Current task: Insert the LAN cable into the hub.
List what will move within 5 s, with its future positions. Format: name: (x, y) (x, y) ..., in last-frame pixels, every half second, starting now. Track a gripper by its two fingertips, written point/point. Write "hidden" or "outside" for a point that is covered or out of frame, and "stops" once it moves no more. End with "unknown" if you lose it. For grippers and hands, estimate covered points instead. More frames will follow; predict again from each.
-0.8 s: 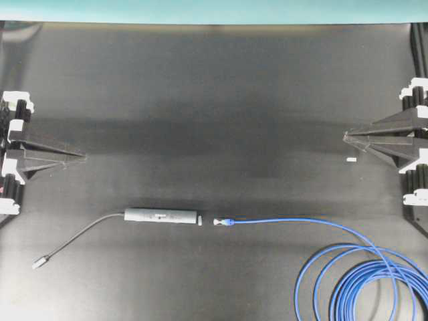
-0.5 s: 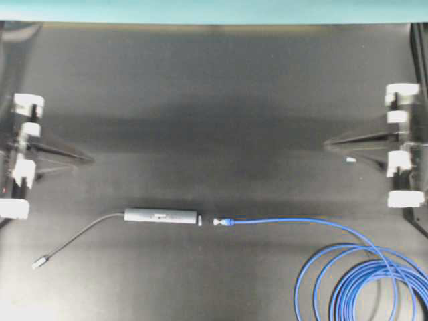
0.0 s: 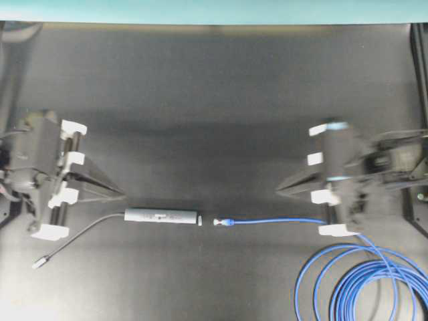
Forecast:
grey USB hub: (160, 215) (160, 215) (160, 215) (160, 215) (160, 215) (157, 213) (155, 204) (155, 202) (155, 203) (159, 211) (162, 211)
blue LAN cable plug: (223, 222) (223, 222) (223, 222) (223, 222) (223, 222) (223, 222) (223, 222) (223, 222) (223, 221) (221, 218) (217, 215)
robot's left gripper: (135, 189)/(134, 194) (162, 179)/(154, 224) (164, 190)/(158, 229) (169, 188)/(166, 223) (172, 200)/(169, 233) (170, 210)/(169, 225) (173, 192)/(174, 207) (177, 192)/(177, 207) (176, 194)/(176, 209) (176, 200)/(175, 216) (188, 198)/(186, 215)
robot's right gripper: (277, 189)/(276, 183) (263, 213)/(261, 181) (259, 224)/(256, 180) (259, 227)/(256, 183) (261, 227)/(259, 184) (267, 229)/(265, 187) (255, 231)/(254, 194) (236, 233)/(236, 199) (228, 230)/(228, 207) (226, 223)/(226, 213) (228, 221)/(227, 210)

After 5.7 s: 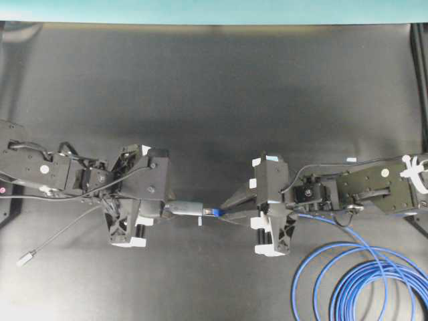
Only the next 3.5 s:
grey USB hub: (165, 207) (166, 207) (167, 208) (173, 209) (179, 211) (181, 210) (175, 206) (174, 205)
robot's left gripper: (188, 198)/(186, 215) (189, 199)/(187, 215) (192, 200)/(190, 217) (198, 201)/(196, 217) (211, 202)/(208, 218) (211, 202)/(208, 218) (208, 198)/(205, 214) (195, 193)/(193, 210)
robot's right gripper: (217, 216)/(217, 205) (219, 213)/(219, 202) (217, 214)/(217, 203) (217, 216)/(217, 205) (218, 219)/(218, 208) (217, 218)/(217, 206) (220, 218)/(220, 197) (237, 231)/(236, 188)

